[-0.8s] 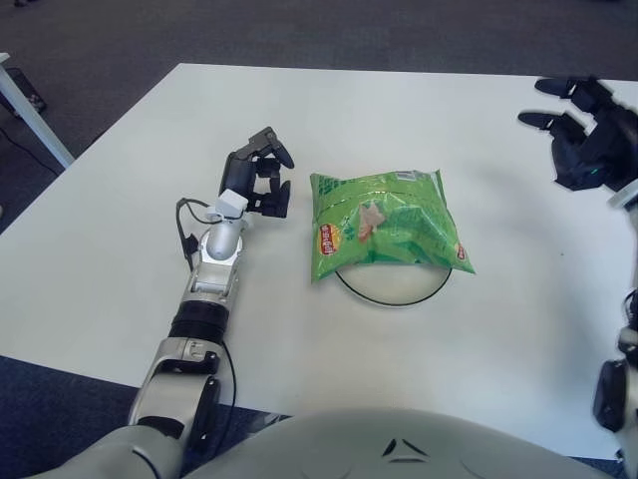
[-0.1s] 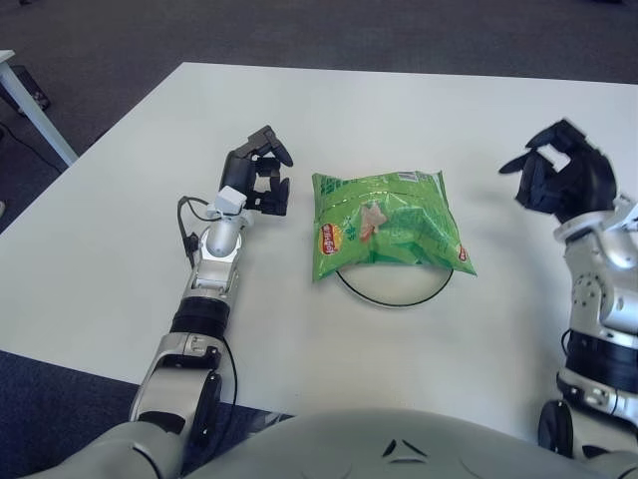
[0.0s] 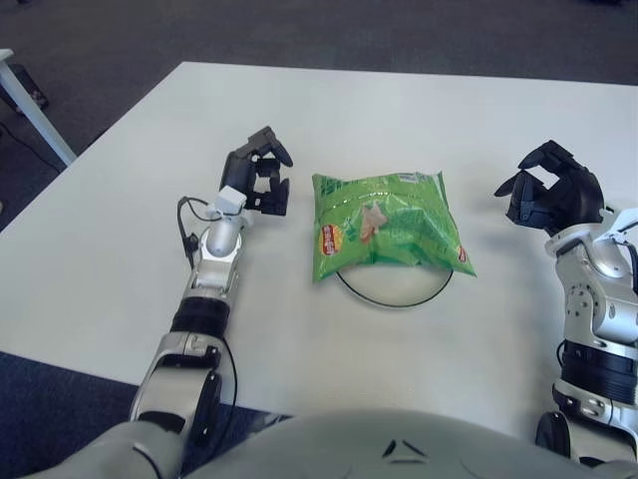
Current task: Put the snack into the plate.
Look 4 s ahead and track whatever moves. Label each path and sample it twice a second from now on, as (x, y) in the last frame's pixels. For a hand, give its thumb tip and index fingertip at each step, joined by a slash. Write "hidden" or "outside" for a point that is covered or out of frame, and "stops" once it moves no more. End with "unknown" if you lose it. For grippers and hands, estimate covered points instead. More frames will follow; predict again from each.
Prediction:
left robot hand: (287, 179)/(291, 165) (282, 175)/(286, 161) (276, 172)/(279, 157) (277, 171)/(280, 158) (277, 171)/(282, 159) (288, 177)/(293, 172) stops
right robot hand: (521, 173)/(519, 167) (514, 186)/(515, 180) (512, 196)/(515, 189) (513, 192)/(516, 186) (514, 189)/(517, 184) (494, 196)/(497, 191) (486, 207)/(490, 202) stops

